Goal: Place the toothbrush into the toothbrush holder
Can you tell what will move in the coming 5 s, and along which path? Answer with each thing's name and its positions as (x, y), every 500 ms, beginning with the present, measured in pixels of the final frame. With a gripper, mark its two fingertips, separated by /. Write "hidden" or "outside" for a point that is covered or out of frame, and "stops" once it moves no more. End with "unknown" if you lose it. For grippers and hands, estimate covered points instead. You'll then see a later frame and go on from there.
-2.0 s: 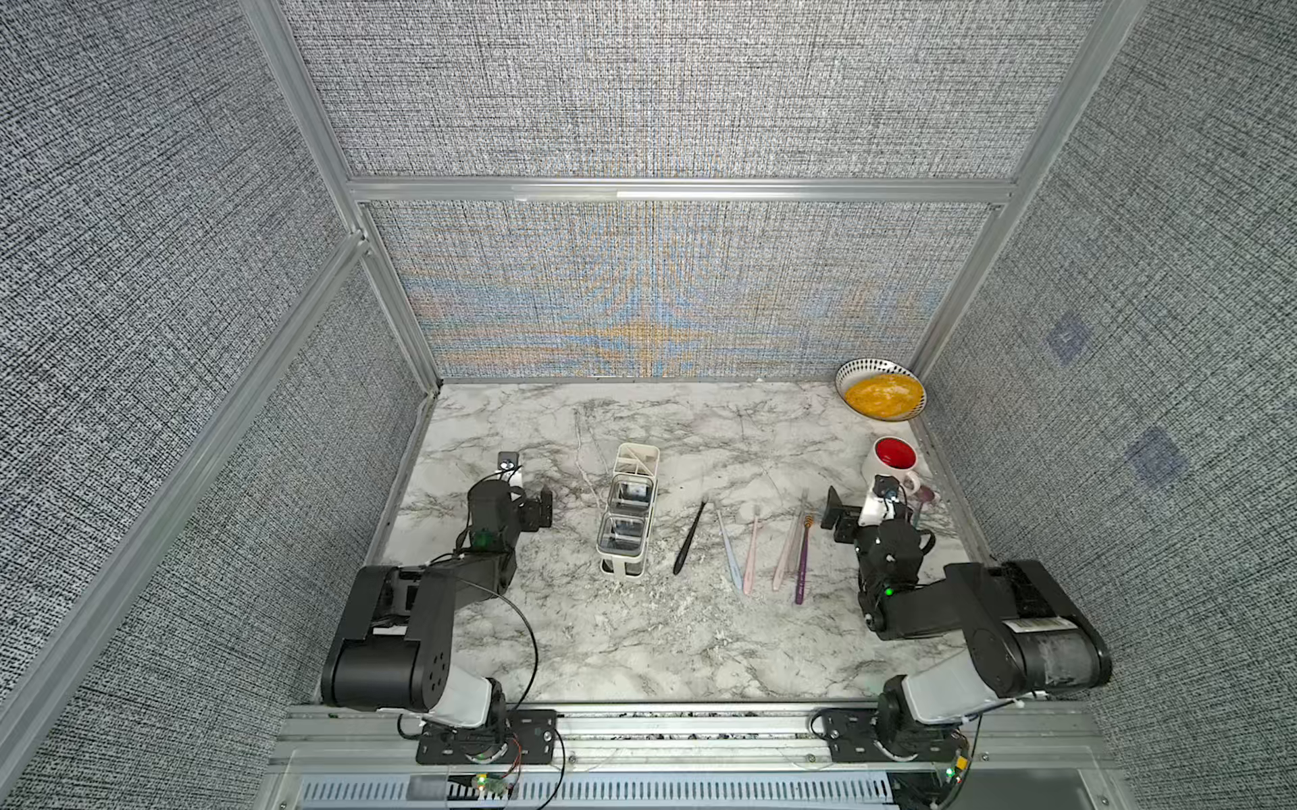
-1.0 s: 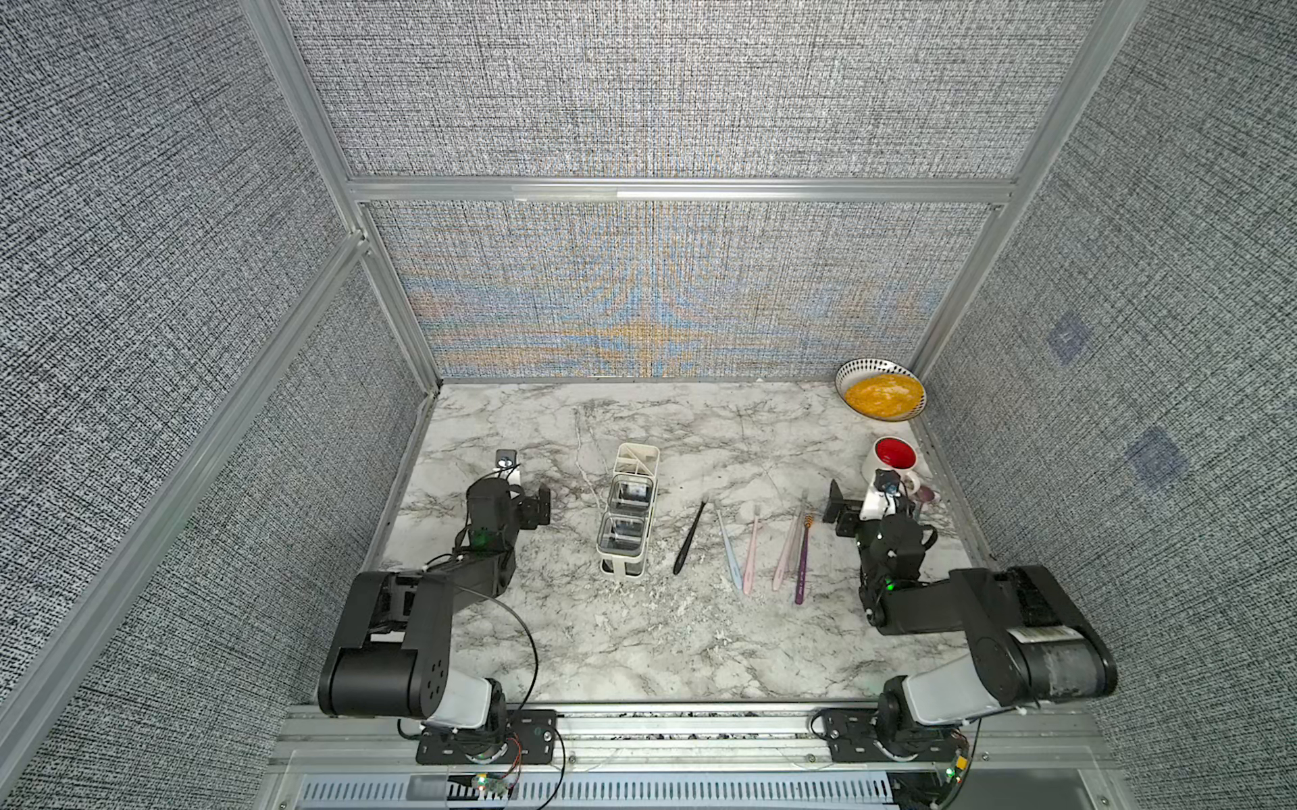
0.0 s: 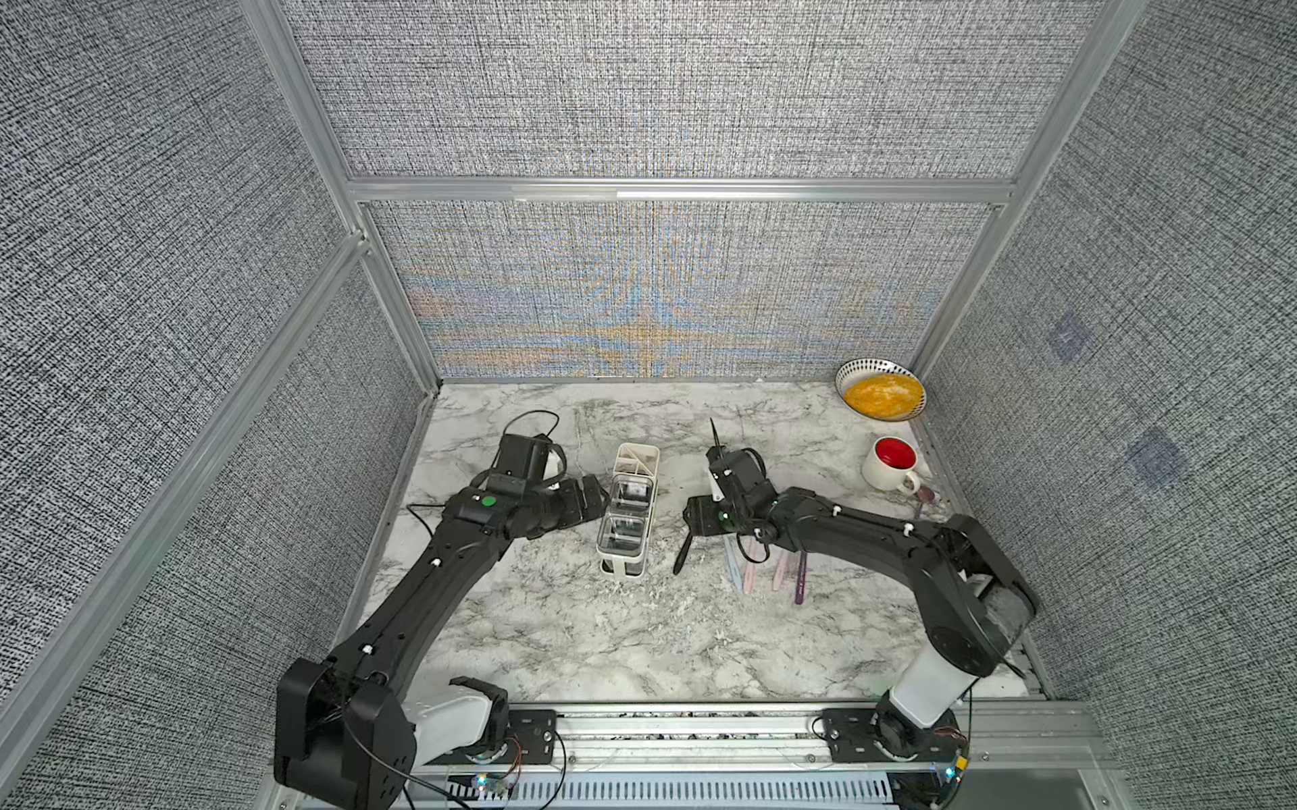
white toothbrush holder: (628, 508) (628, 508) (628, 509) (633, 513) (648, 520) (660, 527) (668, 534) (669, 533) (669, 533) (679, 536) (693, 538)
black toothbrush: (689, 539) (689, 539) (691, 538) (702, 537) (722, 537) (742, 538) (763, 542) (764, 543) (762, 544) (764, 546) (771, 550)
light blue toothbrush: (730, 551) (730, 551) (730, 551) (735, 551) (744, 551) (757, 551) (774, 553) stops
pink toothbrush: (752, 553) (752, 553) (752, 553) (754, 553) (759, 553) (768, 554) (784, 557) stops
robot's left gripper: (562, 515)/(608, 499) (578, 525)/(619, 513) (584, 508)/(615, 503) (621, 496)/(632, 498) (638, 502)/(643, 503) (646, 505)/(649, 507) (656, 503)/(667, 511) (653, 470)/(681, 485) (660, 450)/(688, 462) (696, 480)/(721, 488) (711, 496)/(736, 508)
robot's right gripper: (685, 514)/(716, 510) (673, 529)/(698, 528) (687, 526)/(698, 525) (693, 527)/(701, 525) (715, 527)/(720, 526) (744, 525)/(748, 524) (759, 530)/(766, 529) (753, 534)/(762, 533) (753, 533)/(758, 533) (758, 536)/(762, 536) (767, 541)/(771, 541)

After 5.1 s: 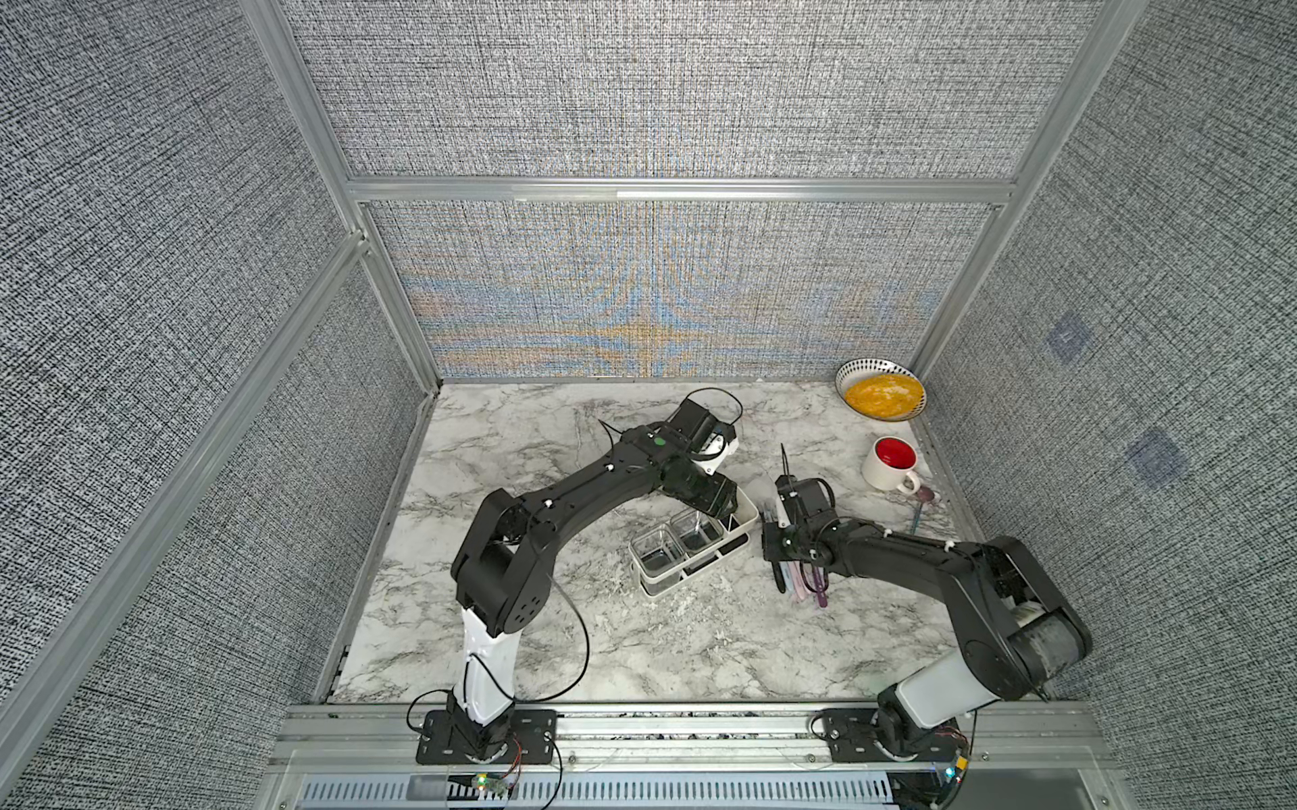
white toothbrush holder: (695, 539) (695, 539) (695, 539) (686, 539) (668, 539) (659, 539) stops
robot's left gripper: (707, 495)/(735, 508) (645, 480)/(686, 496) (600, 535)/(642, 541) (606, 539)/(642, 543) (603, 526)/(636, 530) (586, 516)/(620, 521) (585, 503)/(621, 509) (590, 509)/(625, 515) stops
robot's right gripper: (767, 541)/(771, 541) (763, 531)/(779, 531) (758, 487)/(782, 487) (724, 495)/(744, 493) (712, 511)/(731, 508) (713, 509)/(737, 505) (788, 524)/(816, 526) (803, 543)/(819, 544) (800, 537)/(822, 538) (814, 534)/(832, 536) (815, 552)/(824, 553)

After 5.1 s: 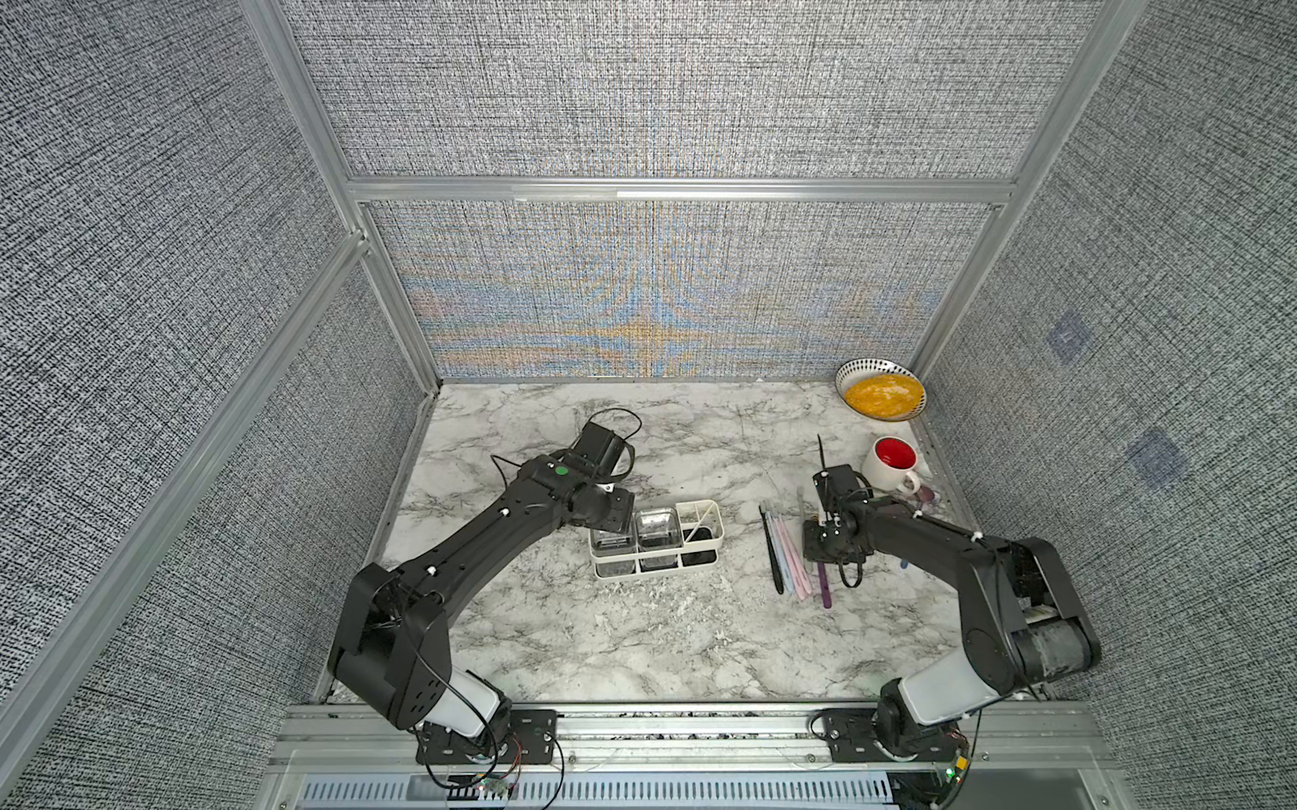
purple toothbrush: (821, 563) (796, 538) (754, 499) (711, 460) (703, 470) (695, 480) (689, 490) (687, 501) (689, 516) stops
robot's right gripper: (815, 553)/(822, 554) (820, 531)/(824, 531) (771, 475)/(775, 475) (708, 450)/(712, 449) (692, 458)/(696, 456) (690, 468)/(694, 467) (686, 478)/(689, 476) (686, 486)/(689, 485) (685, 491)/(691, 489) (688, 494)/(695, 491) (702, 489)/(728, 481)

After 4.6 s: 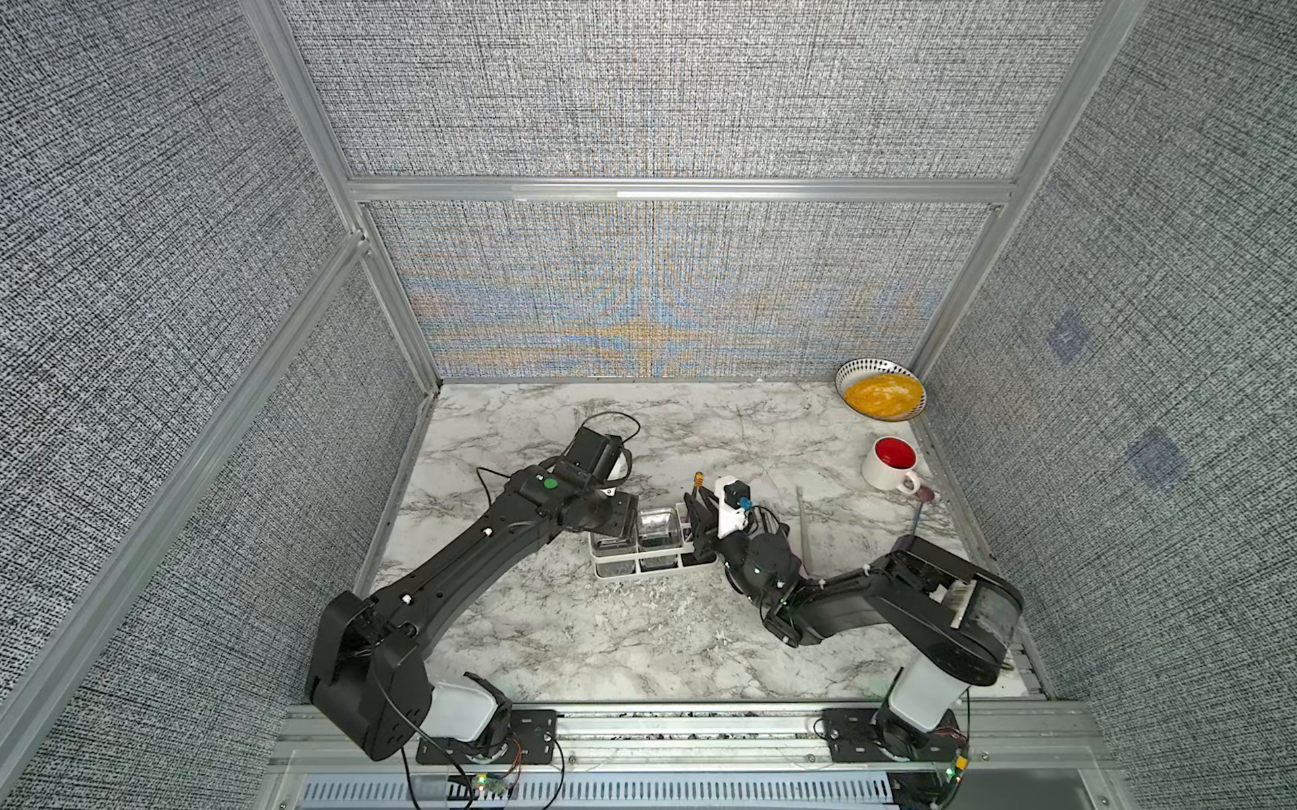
black toothbrush: hidden hidden hidden (771, 551) (755, 555) (745, 557) (744, 557) (744, 557) (744, 557) (744, 557) hidden
light blue toothbrush: hidden hidden hidden (782, 555) (764, 561) (753, 565) (752, 565) (752, 565) (752, 565) hidden hidden
pink toothbrush: hidden hidden hidden (790, 557) (771, 564) (759, 570) stops
pink toothbrush: hidden hidden hidden (796, 555) (779, 563) (767, 571) (766, 573) (766, 573) (766, 573) hidden (766, 573)
gray toothbrush: (801, 529) (801, 529) (802, 530) (803, 531) (801, 533) (788, 513) (734, 462) (701, 464) (691, 464) (686, 477) (680, 495)
robot's right gripper: (686, 494)/(700, 489) (715, 487)/(743, 481) (805, 497)/(833, 503) (786, 517)/(812, 520) (796, 513)/(800, 514) (803, 486)/(805, 486) (731, 452)/(733, 452) (696, 449)/(699, 448) (690, 446)/(692, 445) (685, 462)/(687, 461) (680, 484)/(682, 483)

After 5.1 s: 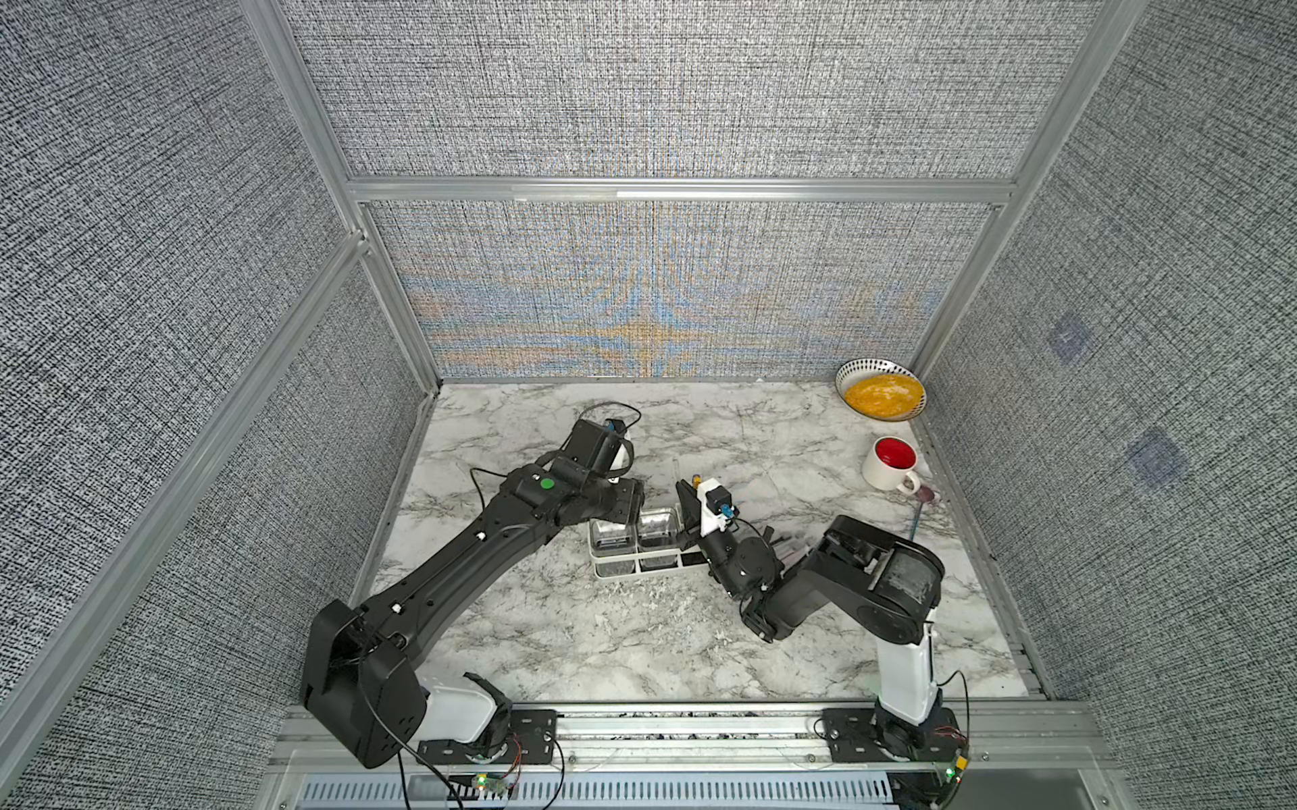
gray toothbrush: (679, 498) (679, 498) (682, 495) (687, 486) (699, 470) (695, 477) (691, 485) stops
robot's left gripper: (608, 493)/(643, 500) (609, 495)/(644, 502) (611, 495)/(645, 503) (610, 495)/(645, 503) (611, 497)/(646, 505) (611, 499)/(646, 508) (613, 500)/(647, 509) (615, 498)/(650, 507) (617, 496)/(651, 506) (627, 490)/(661, 500) (644, 453)/(681, 460)
robot's right gripper: (680, 484)/(682, 483) (679, 484)/(681, 483) (682, 481)/(684, 480) (688, 471)/(690, 470) (700, 452)/(702, 451) (699, 478)/(701, 477) (694, 477)/(696, 476) (687, 468)/(689, 467) (689, 451)/(691, 450) (684, 462)/(687, 462) (684, 467)/(686, 466)

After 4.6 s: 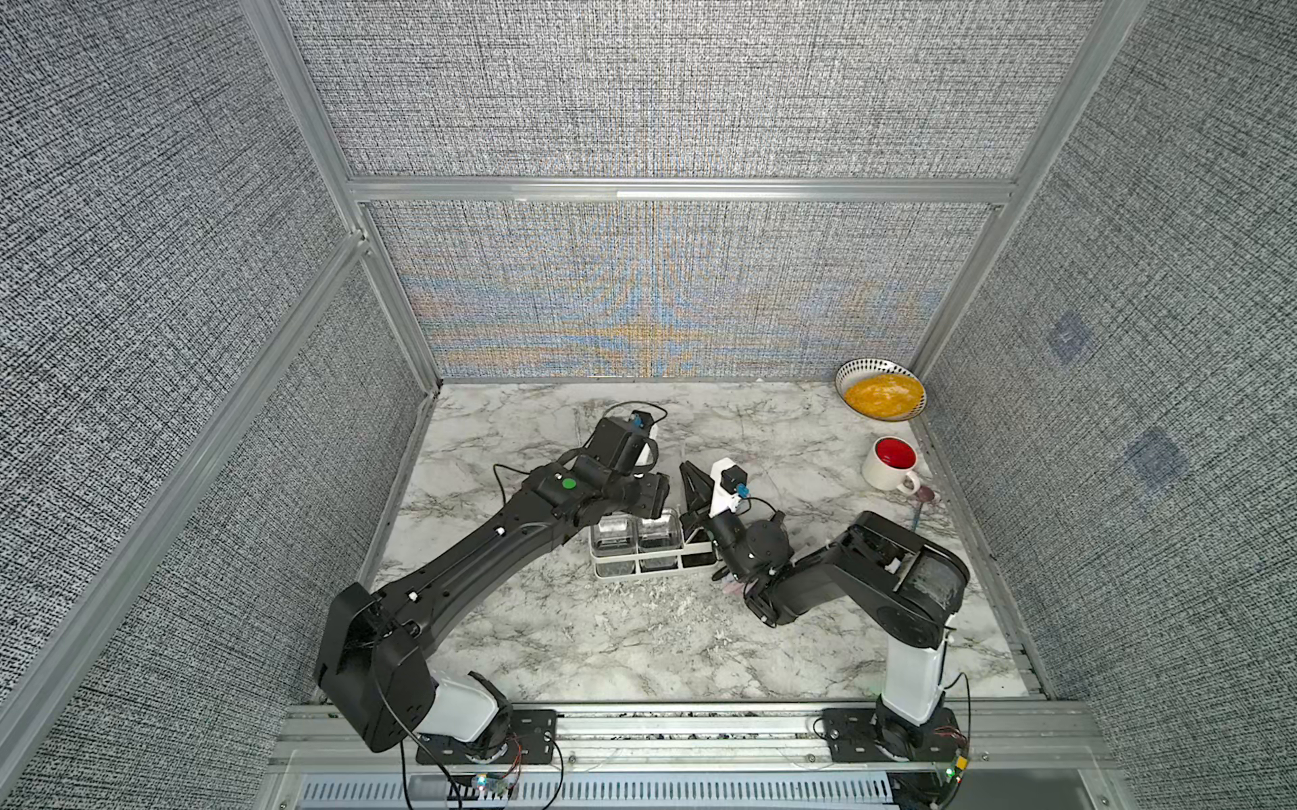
gray toothbrush: (683, 480) (683, 481) (683, 481) (683, 482) (683, 482) (683, 482) (681, 482) (682, 481) (686, 490) (693, 506) (701, 504)
robot's left gripper: (632, 481)/(667, 491) (645, 450)/(681, 456) (675, 440)/(698, 443) (688, 448)/(694, 449) (690, 448)/(693, 448) (689, 447)/(691, 447) (685, 445)/(687, 445) (687, 442)/(690, 443) (693, 446)/(695, 447) (698, 454)/(701, 456) (705, 457)/(708, 459)
robot's right gripper: (685, 464)/(687, 463) (684, 468)/(686, 467) (683, 469)/(685, 468) (682, 469)/(684, 468) (680, 470)/(683, 469) (680, 468)/(682, 467) (679, 475)/(695, 467) (698, 475)/(718, 464) (727, 480)/(750, 470) (746, 488)/(769, 478) (749, 492)/(771, 483)

